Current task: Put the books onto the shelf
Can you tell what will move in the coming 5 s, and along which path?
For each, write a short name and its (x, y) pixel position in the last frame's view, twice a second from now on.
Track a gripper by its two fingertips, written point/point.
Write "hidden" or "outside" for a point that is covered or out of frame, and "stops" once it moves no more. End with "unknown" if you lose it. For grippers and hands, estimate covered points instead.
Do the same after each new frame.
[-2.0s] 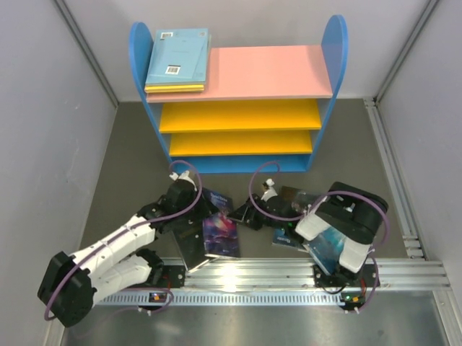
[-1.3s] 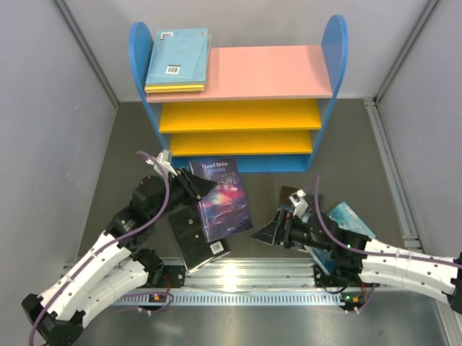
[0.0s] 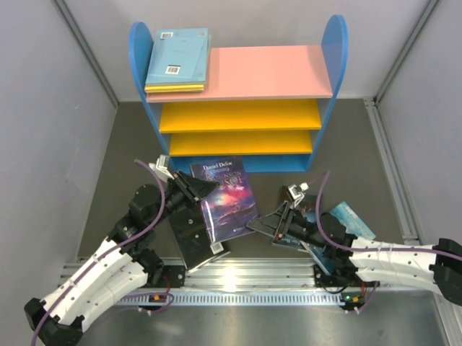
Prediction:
purple Robinson Crusoe book: (224, 199) (230, 194) (260, 170) (266, 125) (265, 74) (275, 64) (294, 71) (302, 72) (301, 72) (302, 79) (300, 78)
robot's left gripper: (217, 184)/(219, 182) (217, 183)/(219, 180) (208, 191)/(219, 184) (207, 214)/(220, 208) (209, 216)/(224, 211) (211, 215)/(225, 210) stops
robot's right gripper: (247, 223)/(247, 224) (254, 218)/(254, 218) (280, 196)/(282, 196) (310, 163)/(311, 163) (291, 98)/(294, 97) (312, 79)/(312, 81) (320, 94)/(320, 96) (317, 90)/(317, 93) (320, 66)/(318, 86) (323, 90)/(322, 112) (323, 104)/(323, 114)

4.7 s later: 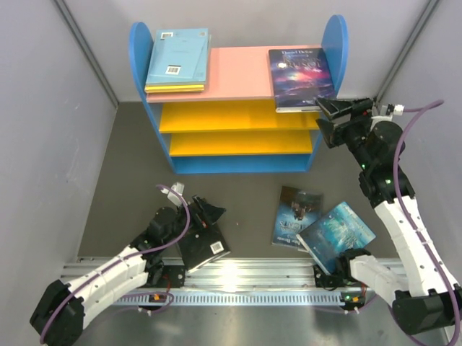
purple Robinson Crusoe book: (302, 80) (299, 76) (295, 71) stops
black book with barcode: (198, 235) (198, 235) (198, 235) (198, 235) (198, 235) (198, 235) (200, 231) (207, 223) (219, 223) (232, 228) (241, 226)
robot's left gripper: (212, 212)/(224, 208) (211, 213)/(225, 210) (211, 214)/(225, 210) (211, 213)/(224, 209) (193, 210)/(209, 201) (168, 227)/(187, 212) (167, 233)/(186, 219) (186, 217)/(202, 205) (204, 210)/(215, 201) (209, 226)/(220, 215) (214, 223)/(225, 216)
robot's right gripper: (319, 100)/(319, 118) (322, 105)/(322, 108) (313, 97)/(313, 99) (310, 91)/(313, 105) (312, 139)/(317, 145) (241, 200)/(258, 204) (219, 200)/(234, 203) (217, 213)/(232, 214) (216, 212)/(223, 216) (232, 225)/(234, 226) (248, 219)/(249, 219)

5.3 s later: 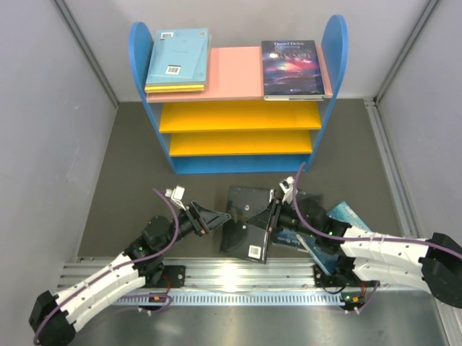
black book with barcode: (247, 224) (244, 228) (240, 226) (235, 223) (233, 214) (228, 203) (224, 196) (227, 195) (254, 183) (272, 142) (280, 94)
robot's left gripper: (223, 218)/(229, 215) (220, 217)/(228, 216) (224, 221)/(232, 221) (230, 222)/(230, 222) (226, 211)/(227, 211) (221, 198)/(223, 197) (218, 193)/(219, 191) (221, 192)/(222, 191) (214, 198)/(224, 193) (206, 214)/(218, 209) (214, 219)/(228, 213)
robot's right gripper: (247, 221)/(248, 221) (243, 225)/(245, 225) (239, 222)/(240, 223) (235, 220)/(235, 220) (245, 214)/(247, 212) (247, 218)/(249, 218) (244, 217)/(245, 218) (246, 218)/(245, 218) (270, 212)/(271, 212) (299, 184)/(299, 184) (287, 96)/(290, 96)

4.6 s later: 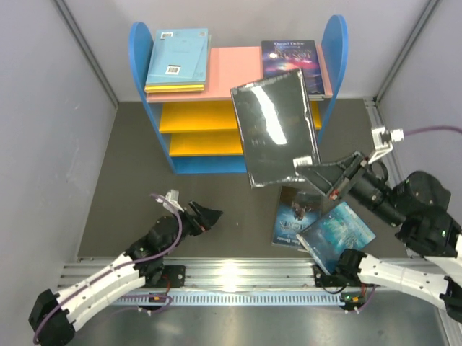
black book with barcode: (276, 128) (282, 81) (290, 62) (298, 61) (303, 61) (301, 62) (301, 66) (300, 68) (298, 71) stops
robot's left gripper: (209, 217)/(221, 211) (215, 219)/(229, 214) (217, 211)/(229, 207) (217, 210)/(229, 206) (217, 210)/(229, 206) (217, 209)/(228, 206) (217, 210)/(228, 206) (217, 210)/(228, 206) stops
robot's right gripper: (296, 166)/(297, 165) (304, 73)/(306, 74) (307, 69)/(307, 71) (325, 72)/(326, 75) (316, 71)/(316, 74) (317, 61)/(316, 80) (319, 62)/(318, 86) (313, 68)/(312, 92) (305, 83)/(304, 106) (305, 89)/(306, 108) (308, 153)/(320, 156)

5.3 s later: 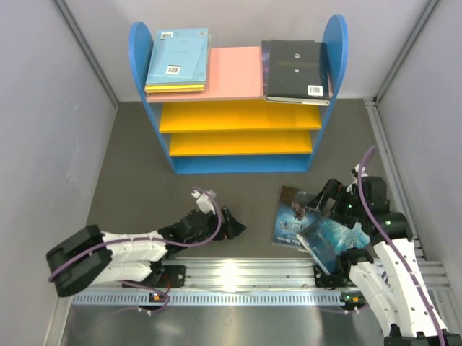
dark blue Wuthering Heights book: (297, 218) (297, 218) (292, 219) (282, 226) (273, 232) (268, 235) (268, 235) (266, 234) (263, 233) (256, 238) (230, 256)
turquoise ocean book: (336, 237) (336, 237) (331, 229) (317, 219) (302, 208) (296, 204) (296, 204) (299, 202) stops
robot's left gripper: (230, 227)/(245, 226) (239, 227)/(255, 228) (237, 225)/(253, 226) (229, 224)/(245, 224) (229, 224)/(245, 224) (228, 235)/(241, 232) (234, 235)/(247, 232) (235, 235)/(248, 232) (234, 235)/(248, 232) (231, 233)/(243, 228) (234, 223)/(245, 218)
robot's right gripper: (308, 204)/(328, 214) (317, 200)/(338, 214) (299, 199)/(320, 210) (247, 210)/(268, 217) (280, 198)/(301, 209) (276, 218)/(296, 226) (271, 223)/(293, 229) (274, 221)/(299, 226) (253, 214)/(272, 215) (255, 218)/(270, 220) (252, 263)/(259, 265)

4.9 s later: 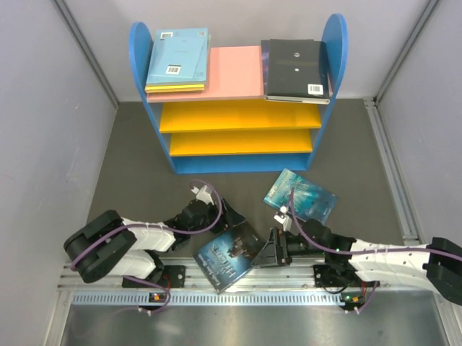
dark blue Wuthering Heights book: (230, 256) (230, 256) (230, 256) (233, 256) (247, 259) (252, 256) (263, 248) (262, 244) (258, 243) (251, 232) (240, 213)
robot's left gripper: (234, 223)/(245, 218) (227, 224)/(239, 219) (216, 229)/(230, 224) (221, 234)/(235, 229) (229, 247)/(241, 241) (229, 251)/(242, 245) (220, 237)/(231, 236) (238, 239)/(248, 242) (250, 244)/(251, 245) (239, 229)/(241, 231) (231, 211)/(234, 212)
robot's right gripper: (252, 263)/(260, 265) (253, 265)/(268, 268) (239, 268)/(256, 275) (233, 260)/(245, 273) (253, 252)/(262, 260) (258, 247)/(260, 249) (271, 237)/(273, 237) (269, 233)/(271, 233) (268, 234)/(269, 233) (262, 231)/(270, 226) (257, 239)/(265, 235)

